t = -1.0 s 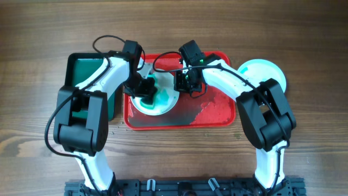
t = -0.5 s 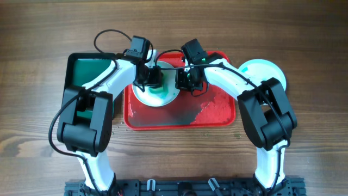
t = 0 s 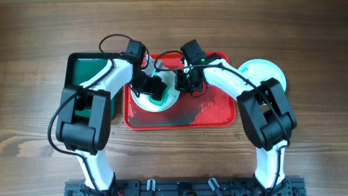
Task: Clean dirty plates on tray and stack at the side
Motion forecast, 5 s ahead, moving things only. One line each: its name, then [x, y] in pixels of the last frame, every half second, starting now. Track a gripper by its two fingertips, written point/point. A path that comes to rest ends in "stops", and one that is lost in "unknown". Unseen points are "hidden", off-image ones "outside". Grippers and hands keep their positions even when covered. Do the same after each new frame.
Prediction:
white plate: [156, 89] [156, 90] [156, 90] [180, 74] [183, 71] [186, 68] [223, 61] [262, 78] [261, 81] stops
green sponge: [159, 94] [149, 73] [140, 51] [131, 57] [132, 61] [132, 65] [132, 65] [132, 65] [102, 73] [99, 81] [96, 89]
robot's left gripper: [160, 93]/[160, 93] [141, 79]/[141, 79] [151, 65]/[151, 65] [131, 59]/[131, 59] [131, 64]/[131, 64] [131, 64]/[131, 64] [131, 64]/[131, 64] [131, 63]/[131, 63] [100, 68]/[100, 68] [85, 91]/[102, 87] [66, 61]/[97, 53]
robot's right gripper: [178, 89]/[178, 89] [177, 88]/[177, 88] [177, 89]/[178, 89] [214, 67]/[215, 67] [210, 62]/[210, 62] [205, 69]/[205, 69] [250, 63]/[250, 63] [285, 87]/[285, 87] [249, 61]/[267, 67] [223, 65]/[241, 68] [242, 57]/[271, 58]

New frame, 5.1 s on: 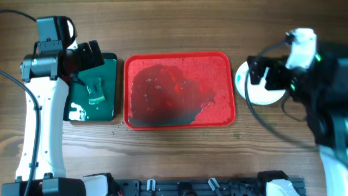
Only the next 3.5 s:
robot's left gripper: [67, 61]/[97, 53] [67, 61]/[97, 53] [67, 62]/[97, 53] [67, 61]/[97, 53] [66, 61]/[97, 53] [55, 97]/[90, 90] [80, 99]/[112, 99] [90, 102]/[120, 104]
robot's right gripper: [249, 59]/[281, 58] [254, 61]/[287, 58] [244, 93]/[277, 83] [236, 105]/[266, 96] stops

